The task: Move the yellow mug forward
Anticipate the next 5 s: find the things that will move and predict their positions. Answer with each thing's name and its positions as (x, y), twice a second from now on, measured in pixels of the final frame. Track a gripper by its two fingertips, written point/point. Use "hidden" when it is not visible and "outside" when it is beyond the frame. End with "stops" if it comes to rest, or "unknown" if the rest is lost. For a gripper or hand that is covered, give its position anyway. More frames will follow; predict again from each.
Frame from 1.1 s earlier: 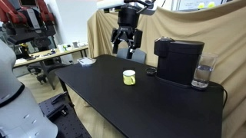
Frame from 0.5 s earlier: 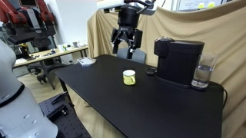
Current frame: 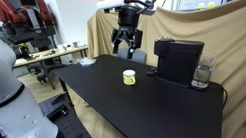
yellow mug: (129, 77) (129, 77) (129, 77) (129, 77) (129, 77) (129, 77) (130, 77) (128, 77) (126, 77) (119, 80) (114, 82)
black robot gripper: (115, 53)/(129, 58) (119, 58)/(133, 62) (124, 63)/(137, 66) (128, 68)/(140, 69) (130, 71)/(141, 71) (132, 74)/(142, 74) (133, 75)/(137, 75) (133, 74)/(135, 74) (131, 74)/(133, 74) (124, 76)/(125, 76) (119, 79)/(121, 79)

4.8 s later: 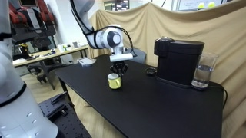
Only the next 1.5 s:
black robot gripper: (119, 77)/(121, 77) (118, 80)/(120, 80) (114, 79)/(124, 78) (111, 74)/(125, 73)

